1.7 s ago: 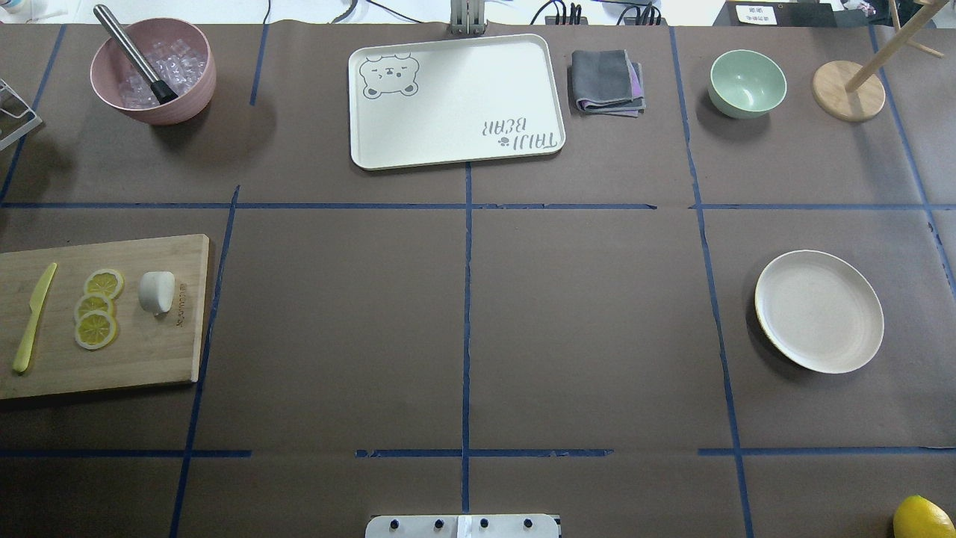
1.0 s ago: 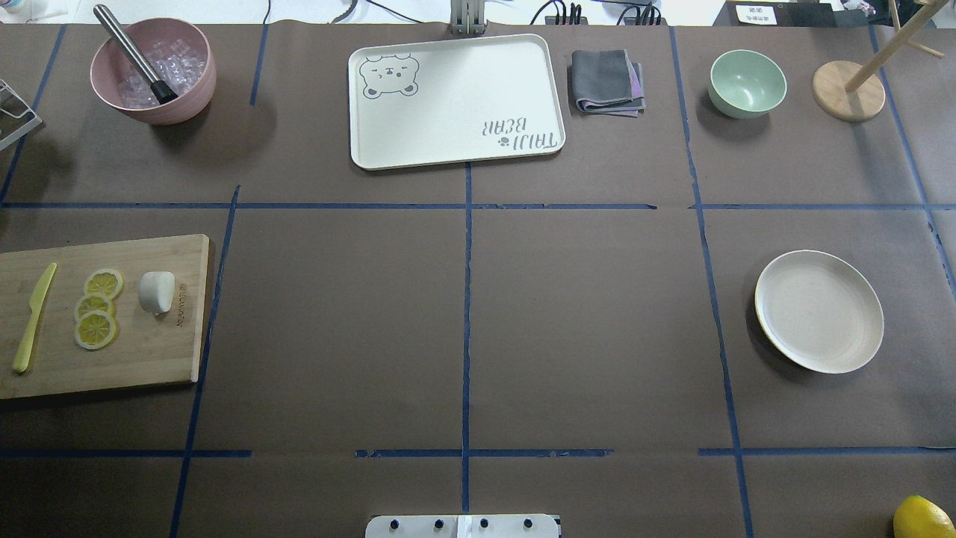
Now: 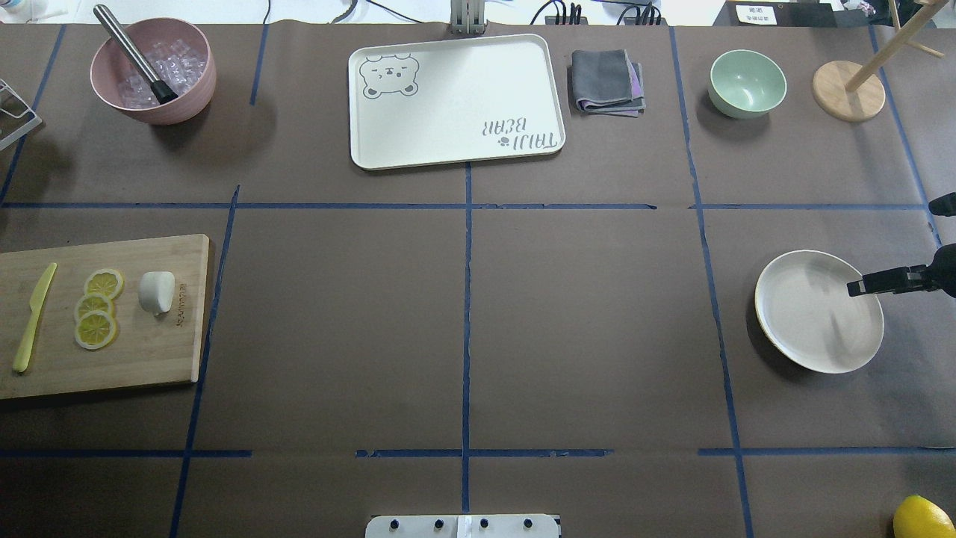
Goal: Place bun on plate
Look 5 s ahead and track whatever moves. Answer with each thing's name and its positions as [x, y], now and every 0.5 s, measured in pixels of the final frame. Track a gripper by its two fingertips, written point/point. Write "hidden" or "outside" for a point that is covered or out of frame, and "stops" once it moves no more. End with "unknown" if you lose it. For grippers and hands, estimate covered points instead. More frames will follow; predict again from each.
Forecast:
round white plate: [819, 311] [818, 311] [788, 303] [694, 276] [599, 250] [523, 250] [468, 280] [456, 287] stops
robot's right gripper: [851, 289]/[892, 287] [857, 301]/[878, 300] [863, 300]/[865, 300] [814, 267]/[815, 266] [683, 236]/[685, 236] [558, 244]/[560, 244] [516, 285]/[518, 285] [515, 281]/[527, 283] [580, 211]/[630, 219] [759, 173]/[813, 165] outside

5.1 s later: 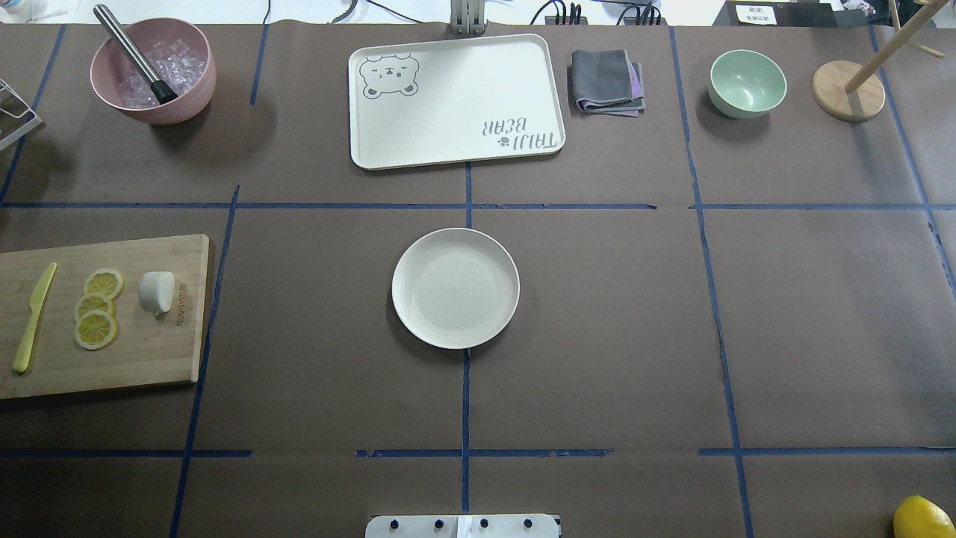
small white bun: [157, 291] [157, 291] [157, 291] [157, 291] [157, 291] [157, 291] [157, 291] [184, 275] [287, 263] hidden hidden
robot's left gripper: outside outside outside [46, 244]/[102, 246] [110, 284]/[166, 284] [126, 303]/[181, 303] [150, 306]/[168, 307] [179, 294]/[188, 294] [263, 267]/[273, 266] [408, 289]/[418, 288] [461, 300]/[472, 299]

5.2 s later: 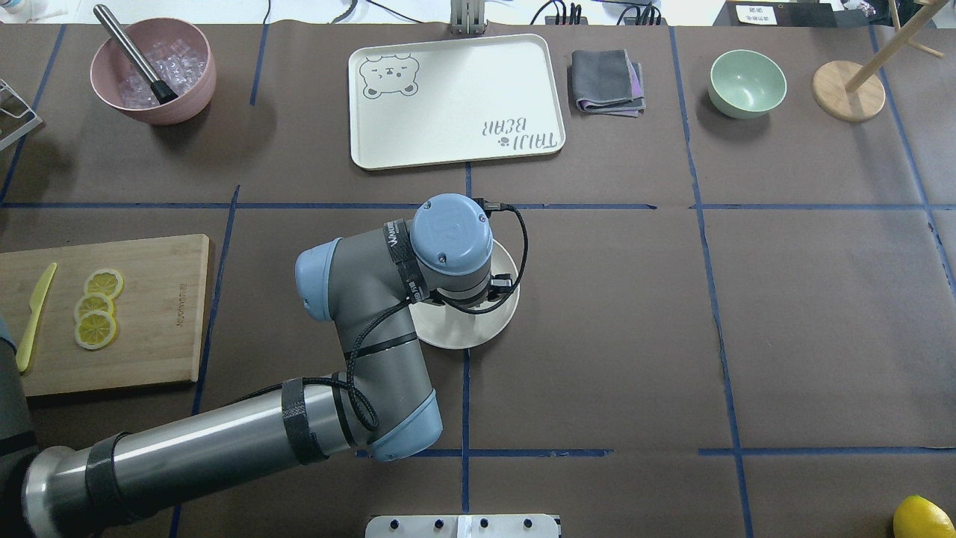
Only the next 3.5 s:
robot's left gripper: [460, 301]/[474, 300] [441, 301]/[486, 298] [394, 268]/[452, 267] [195, 214]/[251, 226] outside outside outside outside

